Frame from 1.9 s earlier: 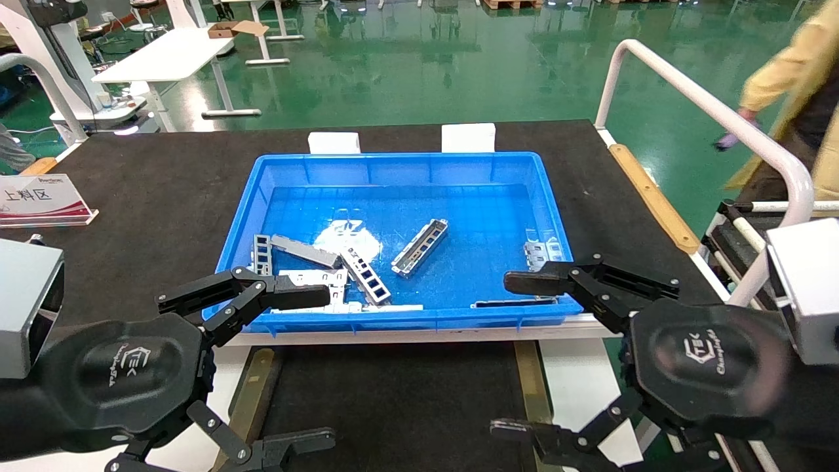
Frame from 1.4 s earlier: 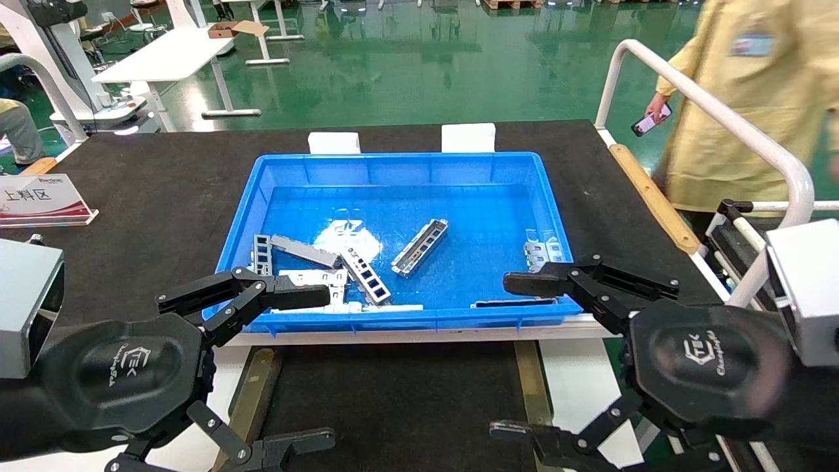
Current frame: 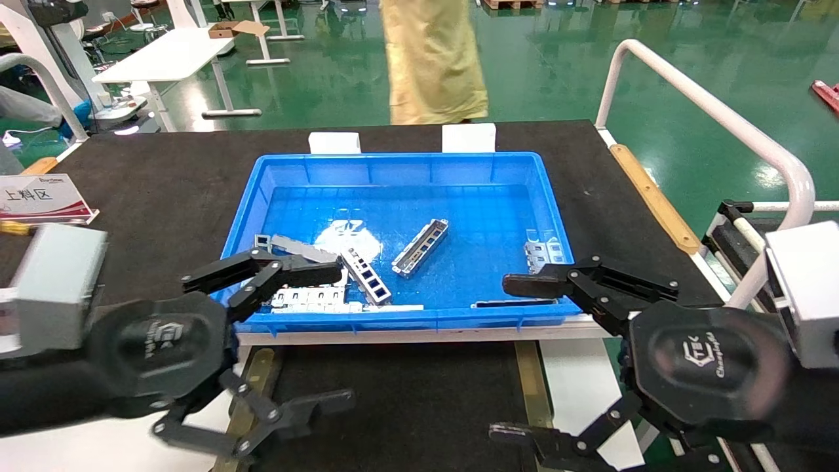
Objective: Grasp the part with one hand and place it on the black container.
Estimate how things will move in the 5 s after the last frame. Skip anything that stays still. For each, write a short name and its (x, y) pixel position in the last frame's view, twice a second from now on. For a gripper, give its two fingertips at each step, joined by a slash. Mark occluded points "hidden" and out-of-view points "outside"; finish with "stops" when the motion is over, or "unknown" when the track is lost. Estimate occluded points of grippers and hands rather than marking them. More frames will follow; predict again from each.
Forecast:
grey slotted metal part: (419, 246) (419, 246) (419, 246) (419, 246) (419, 246) (419, 246) (419, 246) (419, 246) (426, 249) (425, 222) (429, 187)
robot's left gripper: (309, 381)/(307, 277) (360, 308)/(346, 240) (375, 248)/(348, 208) (393, 240)/(363, 206) (407, 245)/(376, 212) (414, 257)/(384, 224) (413, 263)/(383, 233) (412, 270)/(389, 246) (406, 265)/(395, 254) (405, 240)/(396, 231) (409, 199)/(400, 190)
robot's right gripper: (509, 413)/(515, 299) (509, 413)/(515, 299) (509, 413)/(515, 299) (509, 413)/(515, 299) (509, 413)/(515, 299) (509, 413)/(515, 299) (506, 409)/(513, 301) (496, 389)/(502, 313) (489, 364)/(492, 333) (489, 351)/(490, 344) (489, 350)/(489, 345)

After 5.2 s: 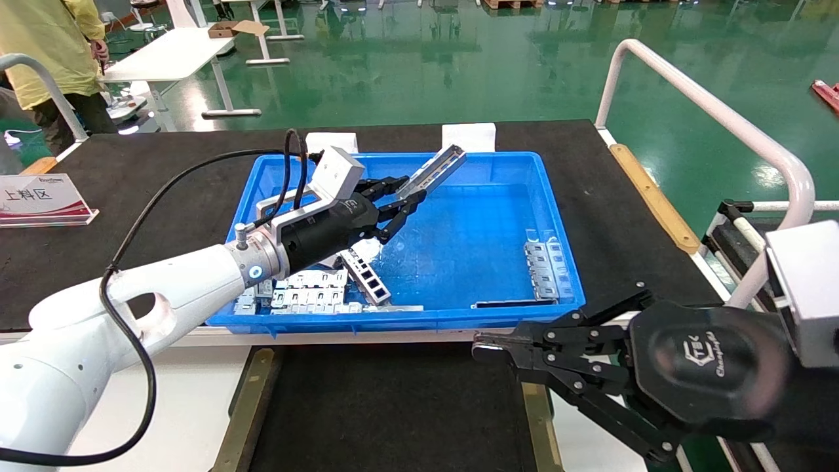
grey slotted metal part: (431, 173) (437, 235) (444, 296) (450, 358) (432, 403) (416, 437) (405, 422) (393, 393) (388, 382) (393, 387) (394, 393)
robot's left gripper: (409, 193)/(400, 185) (405, 204)/(397, 194) (413, 265)/(406, 251) (391, 374)/(387, 357) (367, 442)/(362, 428) (380, 458)/(372, 449) (376, 440)/(367, 436) (374, 415)/(365, 415) (373, 401)/(365, 403) (378, 407)/(370, 410) (377, 409)/(369, 413)

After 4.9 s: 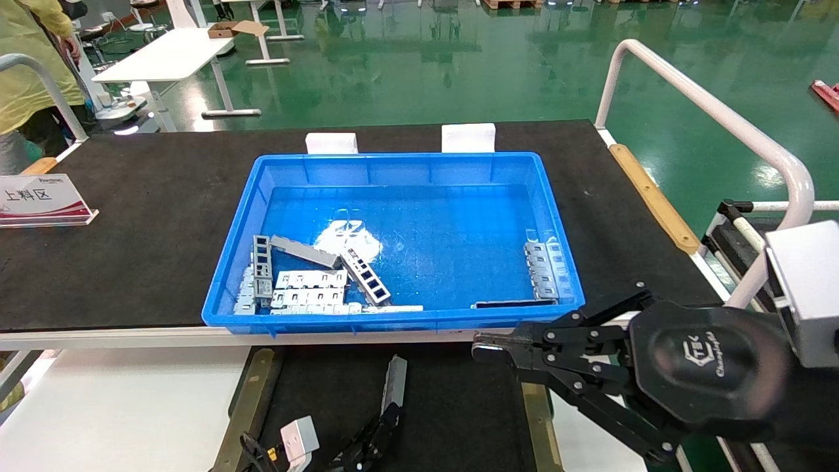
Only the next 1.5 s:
robot's left gripper: (377, 409)/(369, 413) (380, 410)/(369, 415) (391, 410)/(369, 414) (399, 428)/(367, 416)
robot's right gripper: (489, 350)/(489, 345) (489, 354)/(490, 342) (491, 374)/(495, 325) (501, 399)/(507, 307)

